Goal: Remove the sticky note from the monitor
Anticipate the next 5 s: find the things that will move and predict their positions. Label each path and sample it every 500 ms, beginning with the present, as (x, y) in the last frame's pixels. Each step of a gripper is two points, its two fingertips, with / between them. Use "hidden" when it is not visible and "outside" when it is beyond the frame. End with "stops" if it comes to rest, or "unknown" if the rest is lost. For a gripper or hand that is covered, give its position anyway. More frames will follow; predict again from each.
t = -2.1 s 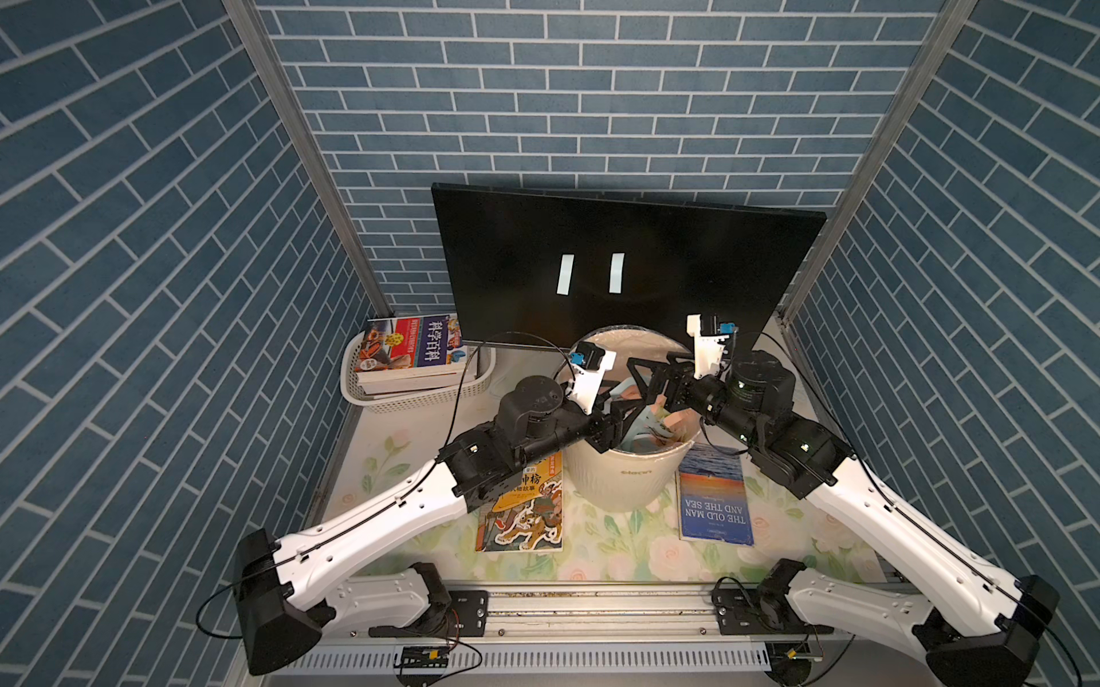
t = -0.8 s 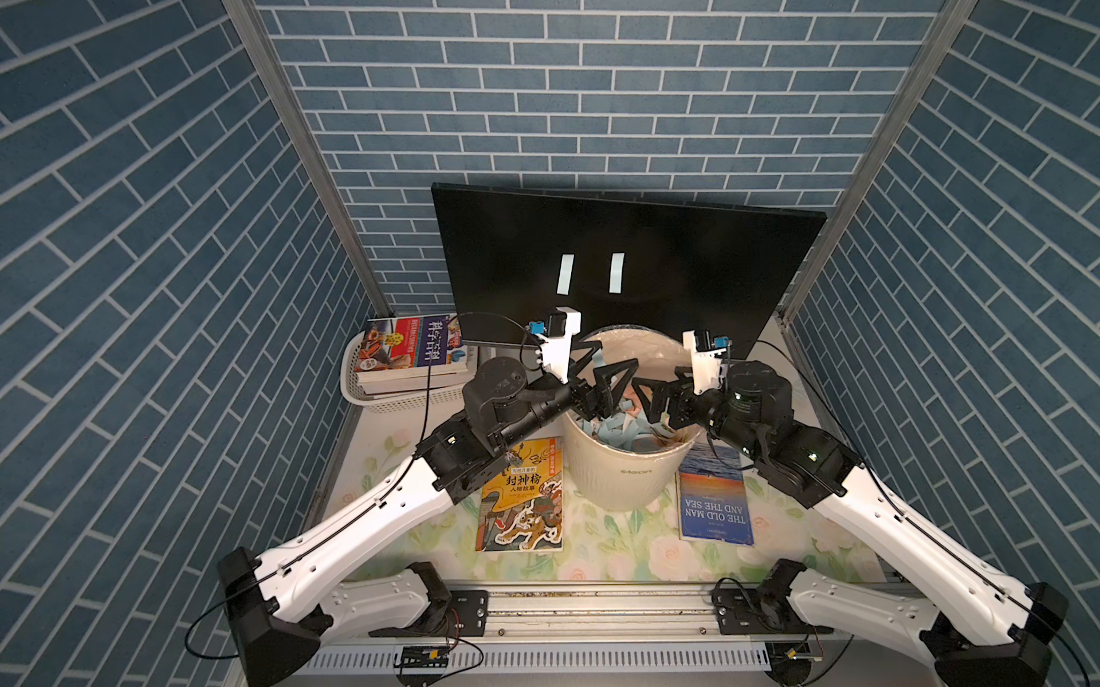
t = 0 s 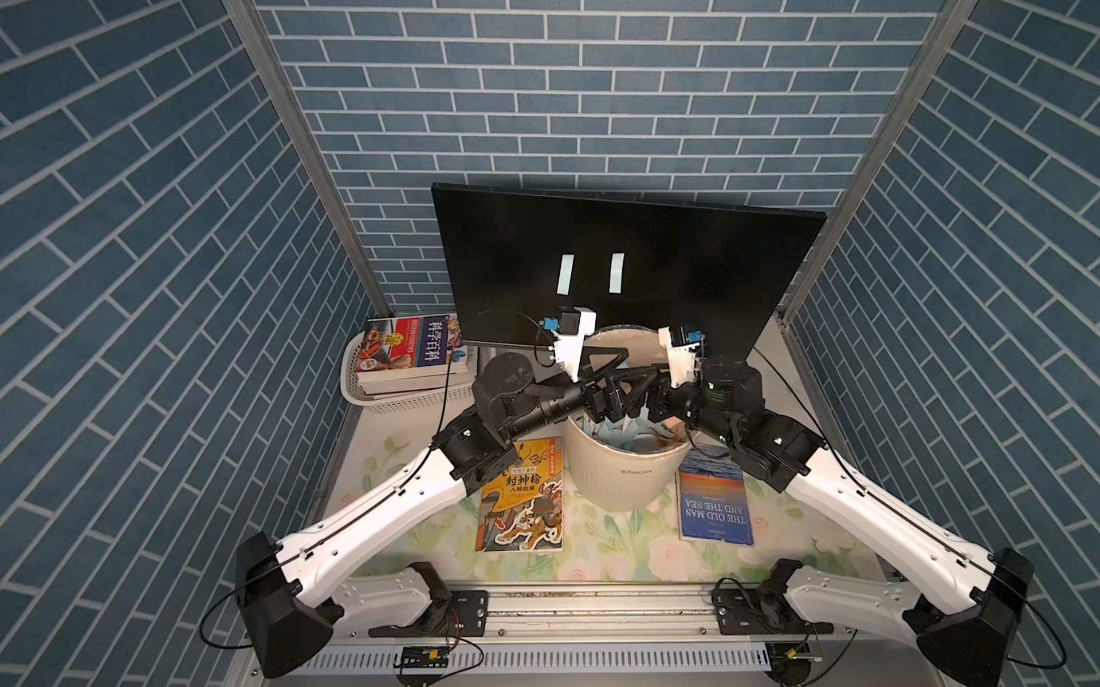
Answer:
light blue sticky note: (566, 275) (566, 275) (566, 275) (566, 275) (566, 275) (566, 275) (566, 275) (564, 279) (580, 303) (610, 338) (632, 379)
robot's left gripper: (627, 352)/(654, 370) (613, 342)/(640, 359) (587, 326)/(614, 336) (550, 300)/(570, 294) (554, 300)/(567, 288) (561, 283)/(570, 272) (563, 277)/(565, 274) (561, 280)/(562, 280) (564, 298)/(565, 297) (609, 346)/(615, 346) (617, 368)/(631, 373)
robot's right gripper: (612, 379)/(651, 368) (628, 372)/(671, 365) (635, 372)/(675, 362) (641, 382)/(676, 366) (647, 386)/(681, 369) (651, 388)/(683, 369) (652, 390)/(684, 371) (655, 392)/(687, 372) (655, 390)/(686, 372) (657, 386)/(690, 370) (655, 381)/(690, 367)

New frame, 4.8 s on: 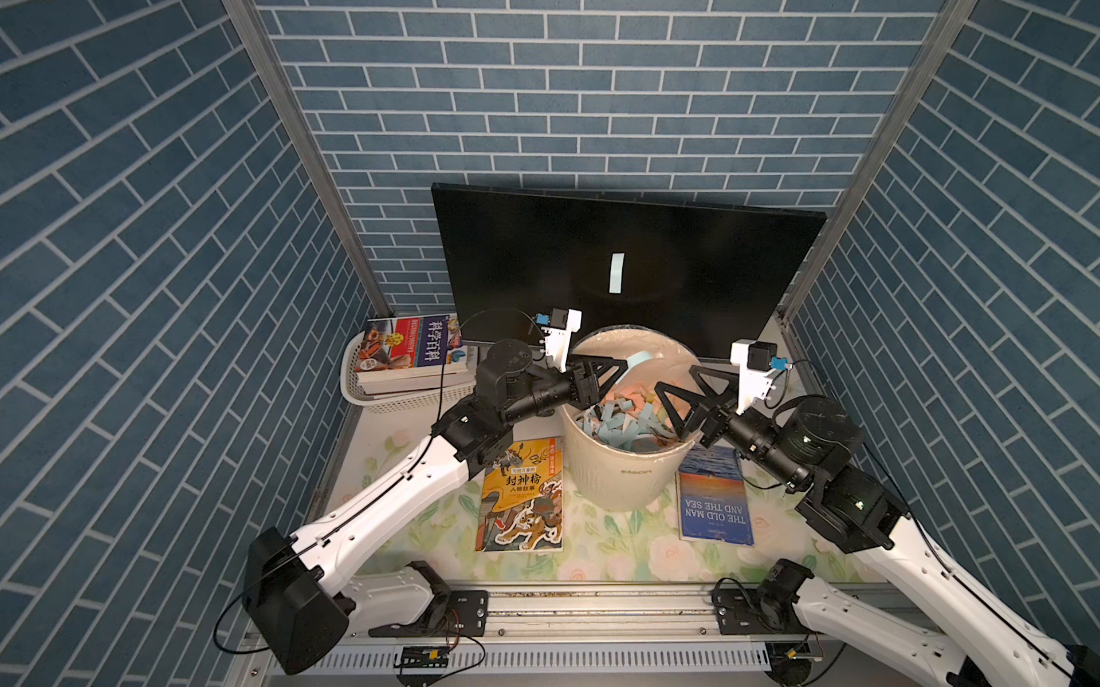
light blue sticky note: (632, 361) (632, 400) (626, 405) stops
light blue sticky note: (615, 273) (615, 273) (615, 273) (615, 273) (615, 273) (615, 273) (615, 273) (615, 273) (613, 276) (616, 287) (620, 309)
robot's left gripper: (613, 361)/(626, 365) (621, 371)/(635, 377) (621, 372)/(637, 379) (604, 353)/(629, 364) (553, 346)/(592, 359) (514, 365)/(556, 379) (481, 379)/(526, 393) (469, 385)/(515, 398) (462, 389)/(509, 402) (466, 389)/(512, 402) (477, 385)/(522, 398)
robot's right gripper: (658, 385)/(691, 369) (643, 370)/(682, 361) (643, 370)/(690, 364) (644, 364)/(688, 356) (631, 325)/(664, 322) (610, 301)/(631, 303) (602, 285)/(615, 288) (604, 283)/(607, 284) (603, 282)/(603, 282) (608, 297)/(609, 297) (613, 314)/(614, 314)

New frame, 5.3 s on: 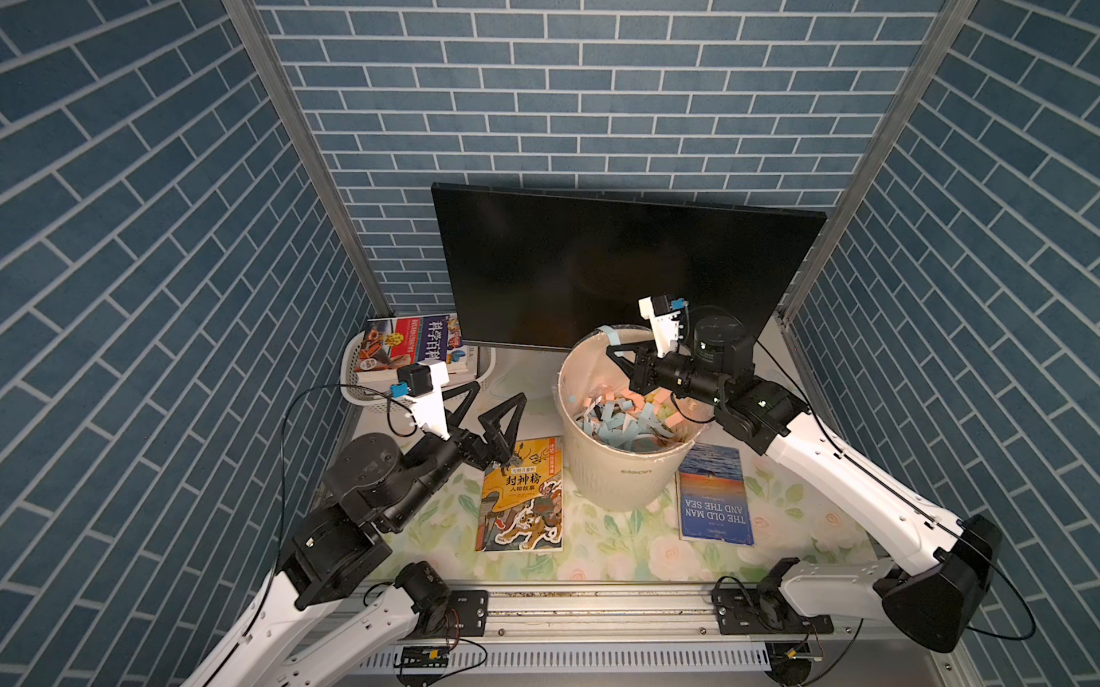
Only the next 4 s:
light blue sticky note: (612, 340) (610, 365) (608, 389) (607, 414) stops
robot's left gripper: (481, 385)/(526, 397) (485, 382)/(530, 395) (488, 382)/(532, 395) (487, 381)/(531, 394) (465, 380)/(514, 386) (427, 396)/(480, 384) (429, 422)/(476, 408) (404, 420)/(450, 404) (412, 412)/(457, 402)
robot's right gripper: (607, 350)/(608, 350) (617, 392)/(622, 390) (615, 399)/(637, 386) (619, 386)/(655, 365) (683, 369)/(738, 354) (748, 416)/(808, 427) (766, 435)/(818, 458) (755, 415)/(803, 432) (739, 404)/(785, 412)

